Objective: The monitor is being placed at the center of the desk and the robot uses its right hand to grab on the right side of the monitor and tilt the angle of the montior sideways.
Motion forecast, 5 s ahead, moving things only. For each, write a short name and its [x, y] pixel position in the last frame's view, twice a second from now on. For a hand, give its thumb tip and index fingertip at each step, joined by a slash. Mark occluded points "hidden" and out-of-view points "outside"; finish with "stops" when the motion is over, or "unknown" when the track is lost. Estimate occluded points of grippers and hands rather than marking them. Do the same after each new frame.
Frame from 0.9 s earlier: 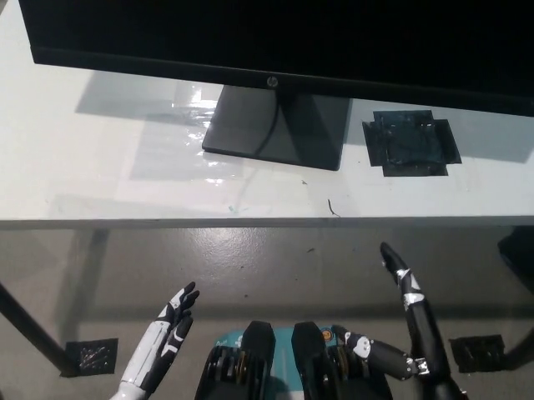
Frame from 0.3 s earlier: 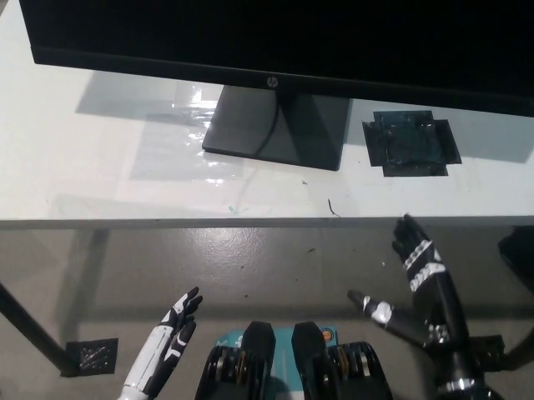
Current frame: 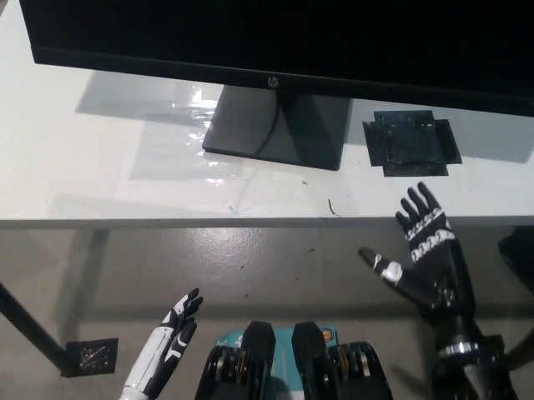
left robot hand: [194, 323]/[197, 289] [194, 325]/[197, 292] [193, 333]/[197, 300] stops
right robot hand: [360, 251]/[421, 184] [392, 187]/[441, 148] [422, 168]/[428, 127] [416, 127]/[411, 106] [406, 90]/[408, 95] [402, 94]/[406, 97] [400, 90]/[404, 95] [400, 89]/[404, 94] [400, 88]/[404, 94] [398, 81]/[402, 88] [394, 58]/[399, 72]

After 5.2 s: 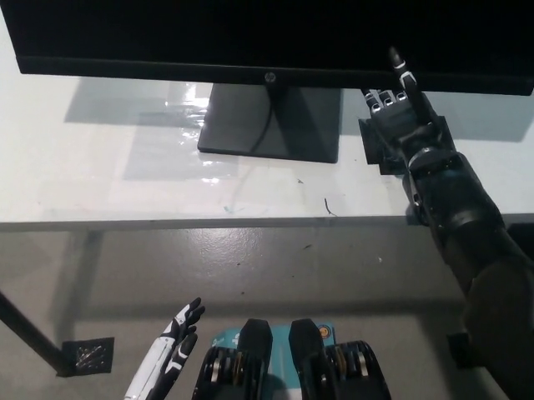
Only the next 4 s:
right robot hand: [392, 49]/[398, 65] [387, 34]/[395, 57] [387, 31]/[397, 53] [390, 27]/[401, 51] [395, 46]/[405, 63] [418, 149]/[430, 135] [437, 259]/[473, 206] [400, 312]/[460, 243] [364, 336]/[420, 258]

